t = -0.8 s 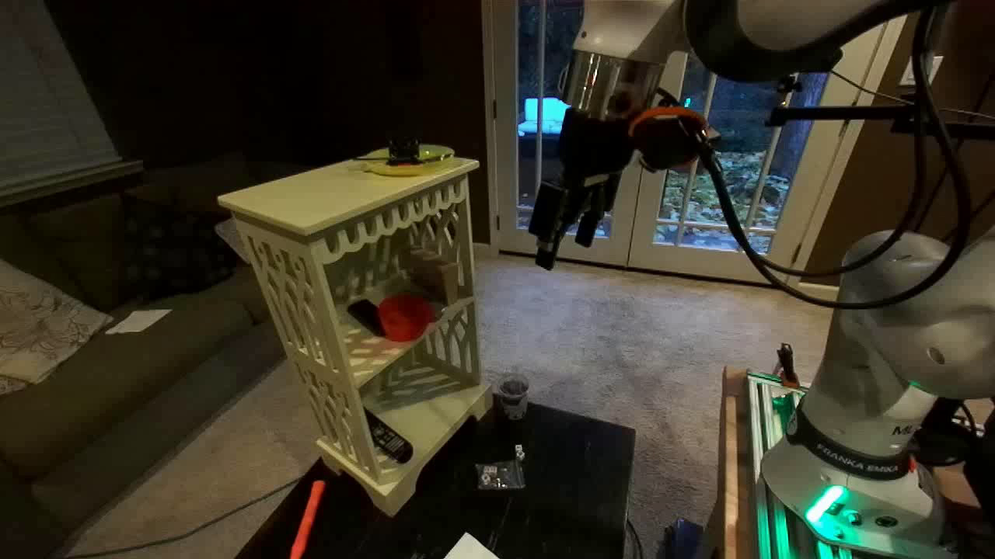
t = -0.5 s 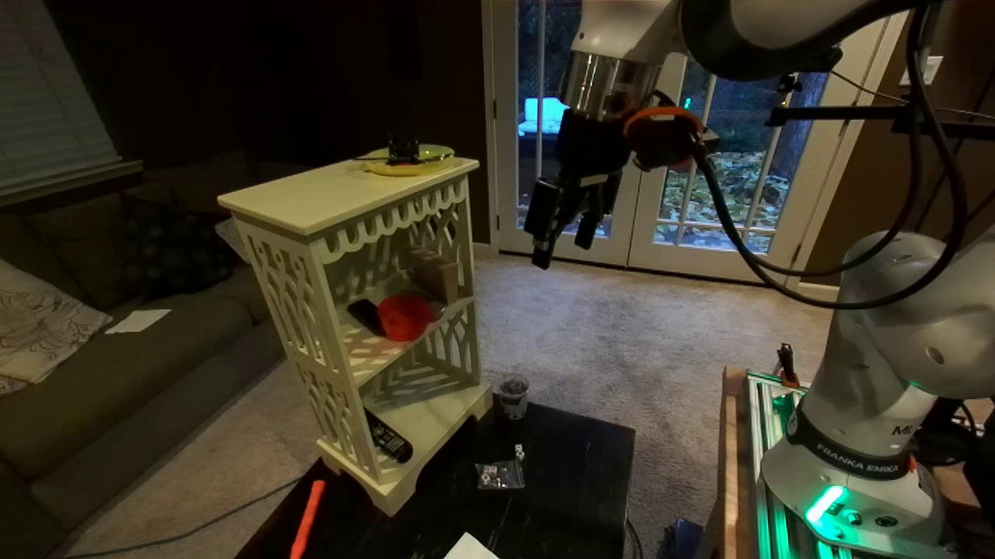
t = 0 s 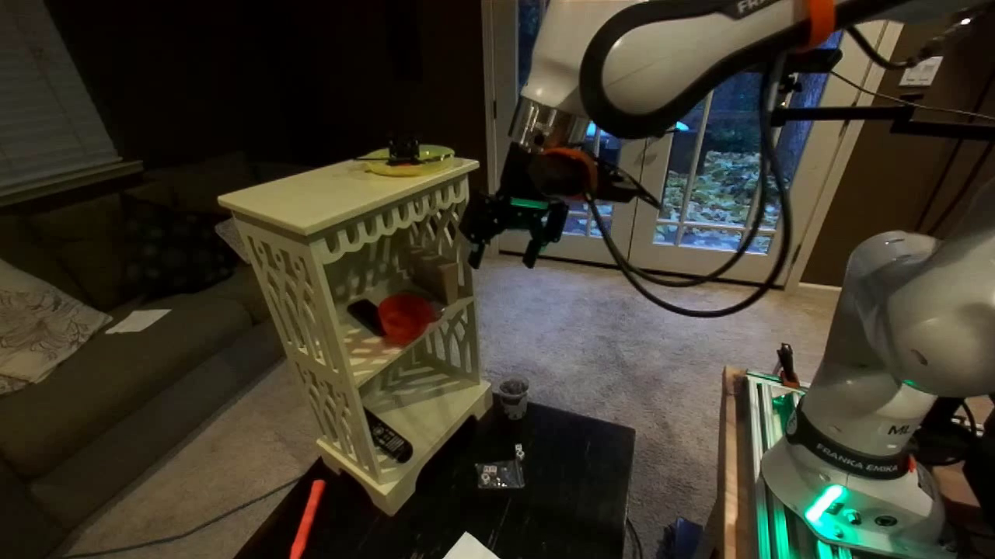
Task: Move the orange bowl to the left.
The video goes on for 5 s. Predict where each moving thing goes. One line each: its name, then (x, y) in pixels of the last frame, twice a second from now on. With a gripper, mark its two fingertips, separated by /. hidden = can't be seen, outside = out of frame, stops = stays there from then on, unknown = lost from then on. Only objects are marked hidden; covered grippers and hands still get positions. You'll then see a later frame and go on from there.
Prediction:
orange bowl: (404, 317) (404, 317) (404, 317) (404, 317) (404, 317) (404, 317) (403, 318) (399, 318) (384, 316) (366, 309) (372, 315)
gripper: (526, 263)/(476, 264) (483, 272)/(438, 257) (500, 277)/(461, 259) (499, 301)/(461, 283) (463, 322)/(427, 302) (457, 327)/(424, 307) (436, 332)/(412, 317) (424, 328)/(417, 324) (415, 330)/(414, 329) (395, 323)/(394, 322) (402, 329)/(401, 328)

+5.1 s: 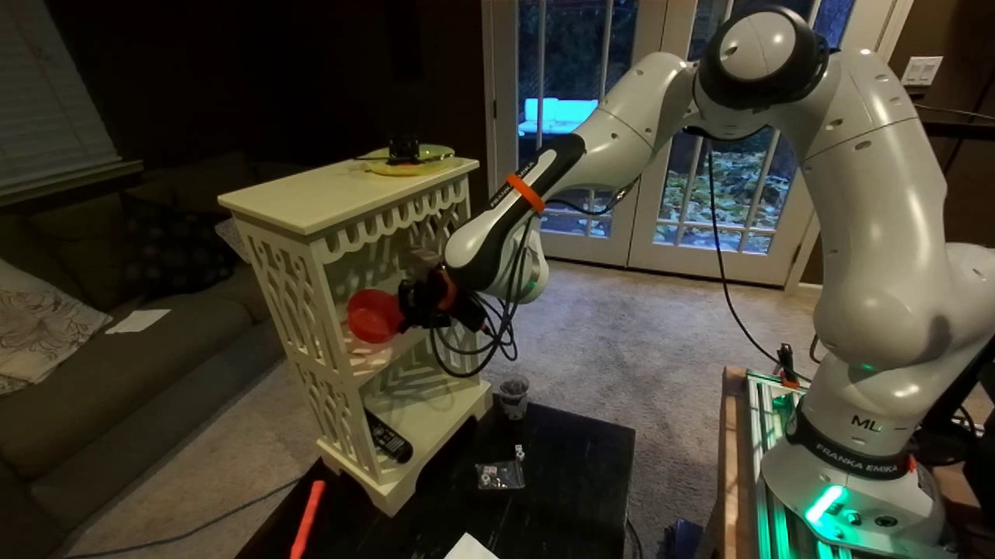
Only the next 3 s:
orange bowl: (373, 315) (358, 322) (353, 332) stops
gripper: (402, 329)/(401, 328) (389, 339)/(388, 339) (378, 335)/(377, 334) (385, 342)/(366, 327) (400, 337)/(368, 311) (472, 344)/(434, 328) (525, 356)/(483, 348)

